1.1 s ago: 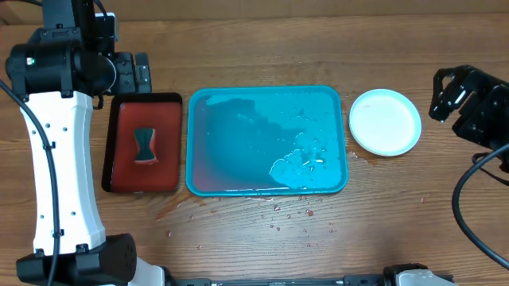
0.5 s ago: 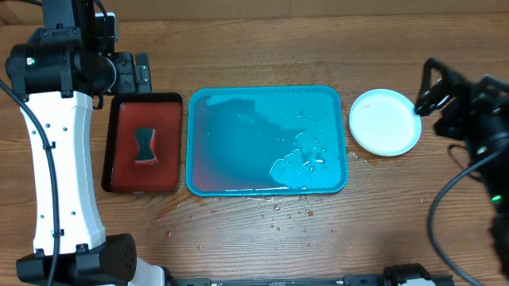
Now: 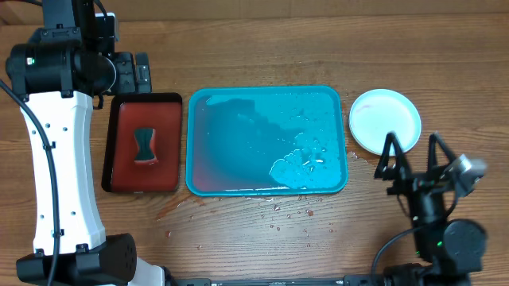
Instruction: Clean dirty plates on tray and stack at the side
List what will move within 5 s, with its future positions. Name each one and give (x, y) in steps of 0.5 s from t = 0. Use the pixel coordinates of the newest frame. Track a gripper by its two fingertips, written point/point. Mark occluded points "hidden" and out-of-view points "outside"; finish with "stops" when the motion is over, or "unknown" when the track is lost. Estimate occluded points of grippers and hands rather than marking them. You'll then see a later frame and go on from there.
robot's left gripper: (100, 80)/(150, 75) (100, 80)/(150, 75) (100, 80)/(150, 75) (100, 80)/(150, 75) (92, 79)/(145, 75) (62, 109)/(130, 104) (122, 148)/(174, 152) (139, 164)/(184, 168) stops
robot's right gripper: (388, 138)/(428, 139) (373, 156)/(410, 157) (370, 159)/(405, 161) stops

